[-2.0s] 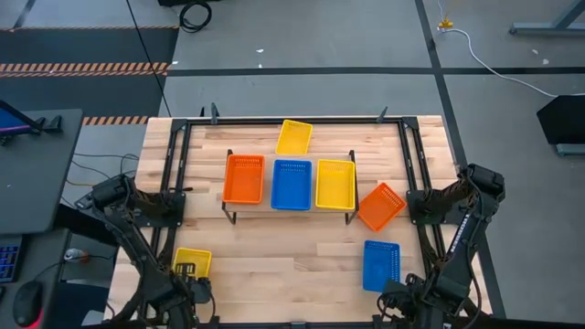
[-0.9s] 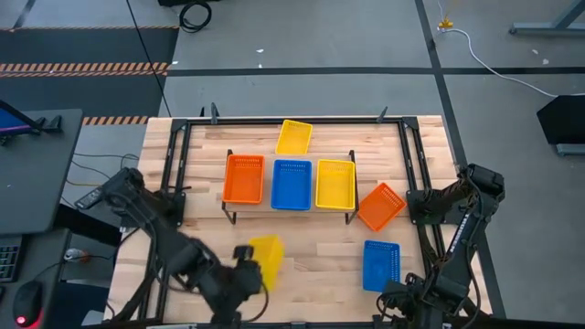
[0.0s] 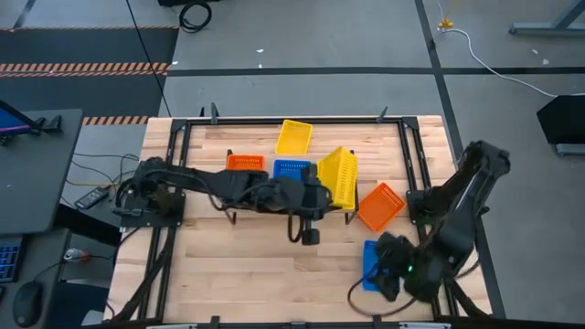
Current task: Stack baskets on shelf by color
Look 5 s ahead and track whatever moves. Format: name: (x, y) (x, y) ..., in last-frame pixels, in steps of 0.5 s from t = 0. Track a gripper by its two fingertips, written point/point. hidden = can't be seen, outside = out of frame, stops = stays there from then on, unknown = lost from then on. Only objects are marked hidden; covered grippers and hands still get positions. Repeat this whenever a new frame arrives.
robot's left gripper: (341, 206)/(341, 207) (345, 197)/(345, 198) (342, 190)/(343, 192) (341, 188)/(342, 194) (337, 156)/(338, 163) (294, 98)/(298, 102) (287, 114)/(295, 118) (276, 122)/(287, 128) (280, 128)/(289, 133) (288, 135)/(288, 135) (296, 113)/(296, 113)
robot's right gripper: (369, 281)/(376, 268) (384, 237)/(388, 229) (381, 224)/(385, 216) (379, 222)/(384, 213) (366, 201)/(372, 193) (353, 182)/(360, 176) (350, 171)/(359, 168) (349, 170)/(358, 169) (348, 176)/(356, 174) (349, 181)/(357, 177) (350, 181)/(357, 176)

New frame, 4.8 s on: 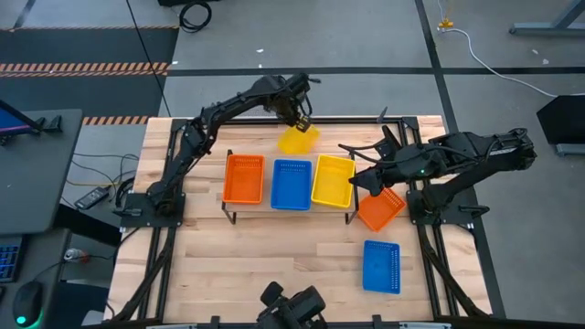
yellow plastic basket: (298, 138) (306, 116) (311, 106) (325, 133) (338, 163) (340, 171) (342, 178) (342, 184) (340, 185) stops
robot's left gripper: (294, 124)/(294, 124) (300, 101)/(300, 101) (299, 89)/(299, 89) (320, 118)/(320, 118) (331, 148)/(331, 148) (336, 162)/(338, 163) (335, 158)/(342, 159) (345, 153)/(348, 158) (342, 155)/(344, 162) (338, 163)/(339, 171) (325, 165)/(326, 176)
robot's right gripper: (349, 181)/(357, 176) (349, 176)/(357, 170) (359, 169)/(369, 166) (376, 159)/(384, 159) (390, 152)/(395, 153) (387, 156)/(393, 156) (389, 160)/(395, 158) (390, 172)/(398, 169) (373, 169)/(385, 165) (359, 167)/(370, 165) (389, 190)/(401, 186)

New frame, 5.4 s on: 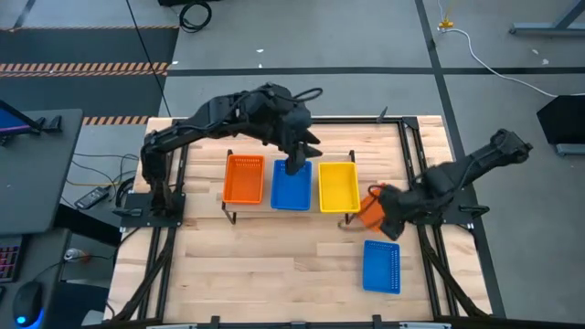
orange plastic basket: (380, 207) (380, 207) (378, 203) (377, 203) (395, 214) (383, 214) (382, 216) (383, 217) (389, 215) (395, 212) (383, 174)
blue plastic basket: (381, 267) (381, 267) (381, 267) (381, 267) (381, 267) (381, 267) (387, 273) (391, 278) stops
robot's left gripper: (320, 144)/(322, 155) (323, 133)/(327, 143) (324, 143)/(329, 152) (324, 143)/(328, 153) (321, 143)/(325, 154) (322, 143)/(326, 153) (322, 145)/(325, 155) (322, 149)/(325, 160) (322, 151)/(326, 161) (322, 150)/(326, 161) (316, 144)/(320, 155)
robot's right gripper: (387, 231)/(396, 221) (378, 239)/(382, 227) (374, 238)/(378, 226) (370, 227)/(372, 214) (404, 236)/(406, 225) (379, 228)/(384, 220) (364, 237)/(371, 227) (369, 249)/(378, 237) (377, 244)/(380, 240) (386, 241)/(386, 241) (388, 200)/(388, 200)

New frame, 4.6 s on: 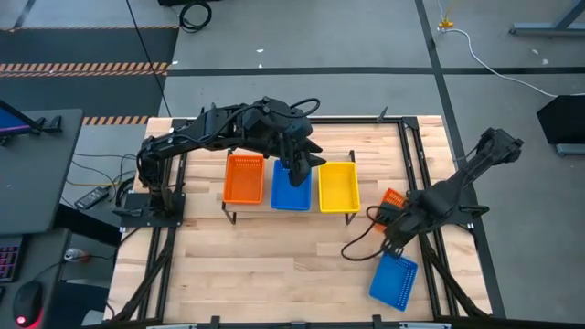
orange plastic basket: (396, 212) (380, 164) (317, 152) (271, 153) (261, 156) (258, 148) (256, 149) (250, 165) (246, 175) stops
robot's left gripper: (322, 150)/(326, 161) (313, 140)/(317, 151) (278, 119)/(282, 131) (253, 108)/(258, 120) (243, 116)/(249, 127) (245, 114)/(250, 126) (249, 91)/(256, 102) (245, 96)/(251, 107) (245, 108)/(250, 120) (231, 130)/(236, 141) (266, 152)/(269, 163)
robot's right gripper: (389, 238)/(389, 238) (379, 195)/(379, 195) (320, 184)/(320, 184) (275, 185)/(275, 185) (263, 187)/(263, 187) (259, 179)/(259, 179) (256, 178)/(256, 178) (250, 181)/(250, 179) (250, 189)/(250, 183) (261, 186)/(262, 178) (339, 217)/(338, 210)

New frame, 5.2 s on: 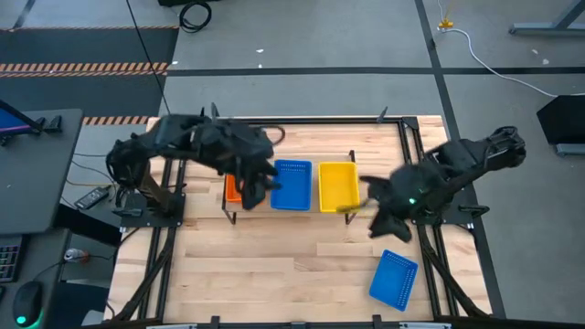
blue plastic basket: (393, 280) (393, 280) (393, 280) (393, 280) (393, 280) (373, 277) (339, 273) (306, 269) (293, 267) stops
robot's left gripper: (279, 174)/(281, 185) (282, 198)/(286, 210) (276, 231)/(280, 243) (279, 262)/(280, 278) (278, 279)/(278, 295) (275, 283)/(276, 298) (276, 282)/(277, 298) (278, 278)/(279, 294) (270, 274)/(271, 290) (273, 279)/(271, 294) (295, 289)/(291, 302)
robot's right gripper: (370, 237)/(369, 230) (405, 283)/(404, 274) (417, 314)/(417, 303) (394, 326)/(397, 311) (381, 314)/(385, 299) (376, 305)/(379, 293) (338, 291)/(338, 290) (293, 276)/(294, 272) (304, 297)/(306, 285) (346, 322)/(349, 309) (379, 313)/(384, 303)

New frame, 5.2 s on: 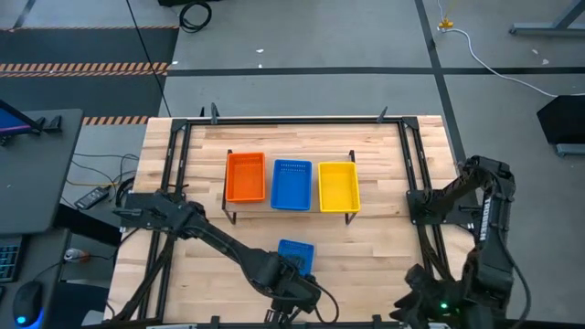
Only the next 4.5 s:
blue plastic basket: (294, 267) (294, 267) (292, 265) (297, 247) (305, 220) (291, 181) stops
robot's left gripper: (294, 292)/(291, 304) (294, 288)/(291, 300) (298, 291)/(298, 292) (300, 277)/(300, 277) (316, 253)/(316, 254) (301, 210)/(301, 210) (301, 205)/(301, 206) (302, 201)/(302, 205) (300, 195)/(301, 206) (303, 183)/(305, 192)
robot's right gripper: (391, 316)/(395, 307) (398, 320)/(403, 311) (402, 319)/(406, 309) (400, 311)/(404, 300) (398, 312)/(402, 301) (392, 310)/(396, 300) (395, 305)/(399, 294) (396, 304)/(400, 293) (398, 296)/(401, 285) (394, 251)/(396, 240)

